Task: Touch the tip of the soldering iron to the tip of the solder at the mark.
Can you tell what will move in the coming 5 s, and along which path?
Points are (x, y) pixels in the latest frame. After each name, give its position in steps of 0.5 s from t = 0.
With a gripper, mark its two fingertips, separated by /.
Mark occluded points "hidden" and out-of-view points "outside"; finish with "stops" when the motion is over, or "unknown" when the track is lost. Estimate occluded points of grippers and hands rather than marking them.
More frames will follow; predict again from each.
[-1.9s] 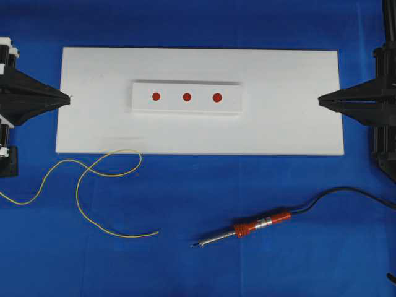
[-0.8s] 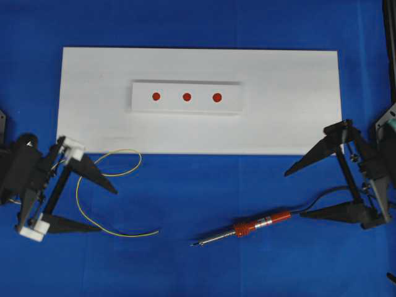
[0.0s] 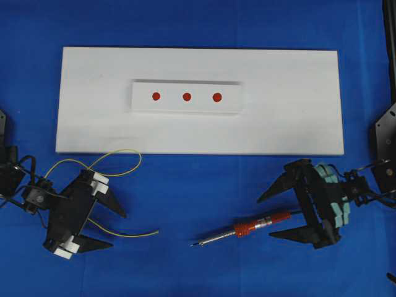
red-handled soldering iron: (246, 229) (246, 229) (243, 229) (254, 224) (260, 208) (256, 151) (247, 97) (235, 87) (233, 87) (225, 89) (216, 91)
yellow solder wire: (85, 187) (86, 186) (87, 186) (86, 184) (84, 176) (85, 160) (84, 142) (83, 138) stops
robot's left gripper: (124, 217)/(108, 250) (124, 228)/(118, 240) (122, 233)/(121, 236) (120, 236)/(118, 239) (115, 221)/(113, 225) (122, 159)/(121, 163) (119, 106)/(119, 109) (118, 100)/(119, 103) (128, 104)/(129, 107) (132, 107)/(133, 110) (132, 107)/(133, 110)
robot's right gripper: (274, 240)/(262, 200) (264, 243)/(255, 214) (256, 231)/(255, 226) (263, 229)/(261, 223) (271, 218)/(269, 212) (262, 156)/(261, 150) (256, 100)/(256, 95) (242, 93)/(243, 88) (242, 94)/(243, 88) (241, 96)/(242, 91) (225, 95)/(225, 90)

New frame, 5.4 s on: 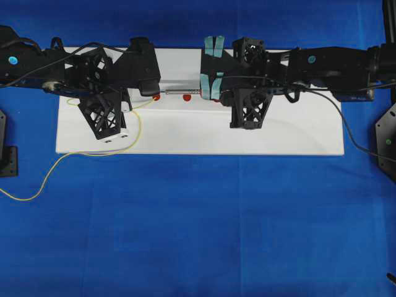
red-handled soldering iron: (210, 92) (207, 95) (207, 96) (207, 96) (207, 96) (207, 96) (207, 96) (207, 96) (220, 88) (238, 82) (245, 83)
robot's left gripper: (134, 107)/(135, 110) (134, 107)/(135, 110) (134, 108)/(134, 111) (133, 108)/(134, 111) (133, 108)/(134, 111) (133, 108)/(133, 111) (133, 106)/(133, 110) (112, 103)/(112, 106) (105, 103)/(106, 106) (104, 103)/(105, 107) (152, 103)/(153, 106)
robot's right gripper: (218, 98)/(219, 93) (218, 102)/(219, 97) (218, 101)/(218, 96) (218, 101)/(218, 96) (218, 101)/(218, 96) (218, 101)/(218, 96) (218, 101)/(218, 97) (217, 101)/(218, 96) (222, 92)/(223, 87) (253, 89)/(253, 84) (253, 89)/(254, 84)

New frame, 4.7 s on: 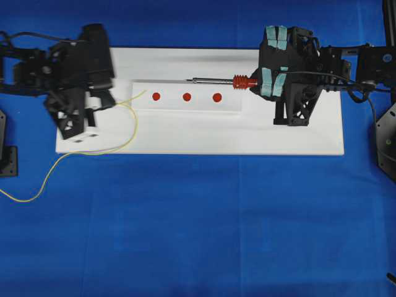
red-handled soldering iron: (244, 82) (246, 84) (248, 88) (243, 93) (240, 96) stops
yellow solder wire: (82, 138) (97, 138) (99, 138) (99, 138) (99, 138) (99, 138) (99, 138) (99, 138) (99, 138) (98, 138) (92, 138)
robot's left gripper: (120, 102)/(121, 106) (168, 106)/(168, 109) (167, 109)/(167, 112) (167, 109)/(167, 112) (167, 109)/(167, 112) (167, 109)/(167, 112) (167, 109)/(167, 112) (166, 109)/(167, 112) (166, 109)/(167, 112) (164, 108)/(165, 111) (145, 108)/(145, 111)
robot's right gripper: (253, 89)/(253, 84) (256, 91)/(256, 85) (258, 94)/(258, 89) (251, 99)/(252, 94) (250, 103)/(251, 98) stops

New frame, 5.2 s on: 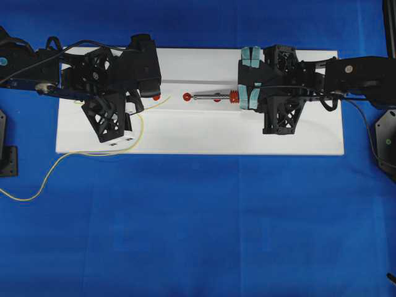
red-handled soldering iron: (238, 97) (249, 93) (261, 90) (272, 87) (275, 89) (276, 90) (277, 92) (275, 97) (272, 100) (269, 99) (268, 98)
yellow solder wire: (90, 139) (98, 138) (106, 138) (114, 137) stops
robot's left gripper: (146, 108)/(146, 111) (145, 108)/(146, 111) (179, 108)/(180, 111) (198, 108)/(199, 112) (196, 109)/(197, 112) stops
robot's right gripper: (248, 102)/(249, 97) (269, 98)/(270, 93) (279, 93)/(280, 88) (281, 94)/(282, 89) (283, 96)/(284, 91) (285, 97)/(286, 92) (287, 98)/(288, 93) (286, 105)/(287, 100) (279, 106)/(280, 101) stops

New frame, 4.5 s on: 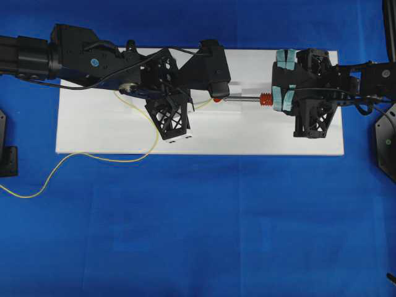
red-handled soldering iron: (269, 99) (268, 98) (268, 98) (267, 98) (267, 98) (267, 98) (267, 98) (267, 98) (267, 98) (267, 97) (278, 92)
yellow solder wire: (113, 137) (113, 137) (113, 137) (113, 137) (114, 137) (114, 137) (114, 137) (114, 137) (107, 142) (97, 144) (89, 143)
robot's left gripper: (194, 108)/(195, 111) (194, 108)/(195, 111) (194, 108)/(195, 111) (194, 109)/(195, 112) (195, 108)/(195, 112) (197, 109)/(198, 112) (197, 108)/(198, 111) (197, 108)/(198, 111) (194, 108)/(195, 112) (152, 112)/(152, 116) (131, 112)/(131, 116)
robot's right gripper: (279, 105)/(280, 100) (279, 104)/(280, 100) (279, 104)/(279, 100) (279, 104)/(280, 100) (279, 104)/(280, 100) (279, 104)/(280, 100) (279, 105)/(280, 100) (279, 105)/(279, 100) (279, 105)/(279, 100) (277, 104)/(278, 100) (287, 97)/(288, 91)

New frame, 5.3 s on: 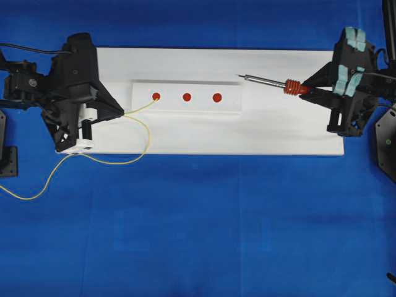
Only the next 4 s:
red-handled soldering iron: (296, 88) (290, 154) (277, 198) (269, 207) stops
yellow solder wire: (86, 143) (83, 164) (85, 176) stops
robot's left gripper: (123, 112)/(123, 116) (116, 172)/(115, 175) (122, 220)/(121, 224) (124, 219)/(124, 222) (129, 206)/(123, 238) (120, 176)/(112, 212) (82, 99)/(76, 139) (38, 90)/(35, 128) (39, 97)/(36, 133)
robot's right gripper: (303, 96)/(305, 91) (297, 157)/(297, 152) (287, 203)/(286, 197) (278, 210)/(277, 205) (278, 228)/(274, 193) (294, 191)/(288, 150) (343, 119)/(347, 74) (349, 119)/(353, 78) (328, 125)/(331, 88)

